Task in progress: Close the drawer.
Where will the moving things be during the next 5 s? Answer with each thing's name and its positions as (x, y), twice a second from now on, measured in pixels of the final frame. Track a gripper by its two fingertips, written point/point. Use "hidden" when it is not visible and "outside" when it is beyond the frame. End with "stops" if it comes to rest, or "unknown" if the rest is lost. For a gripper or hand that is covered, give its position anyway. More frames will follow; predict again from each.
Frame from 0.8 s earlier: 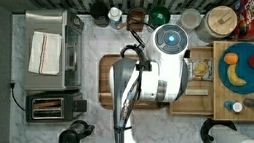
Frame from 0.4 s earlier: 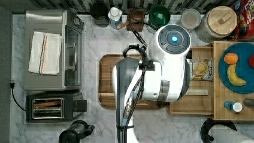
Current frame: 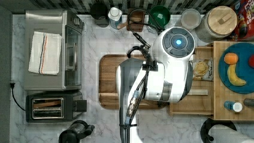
wooden drawer with black handle: (192, 81) (192, 81) (192, 81) (192, 81) (192, 81) (192, 81) (198, 81) (206, 81) (220, 81) (233, 81) (233, 81)
gripper: (158, 63)/(151, 58) (163, 64)/(145, 55) (147, 67)/(139, 65) (141, 67)/(137, 67) (149, 72)/(145, 72) (155, 79)/(152, 79) (162, 76)/(159, 77) (170, 76)/(167, 76) (187, 74)/(184, 75) (200, 75)/(197, 76) (200, 75)/(197, 76)

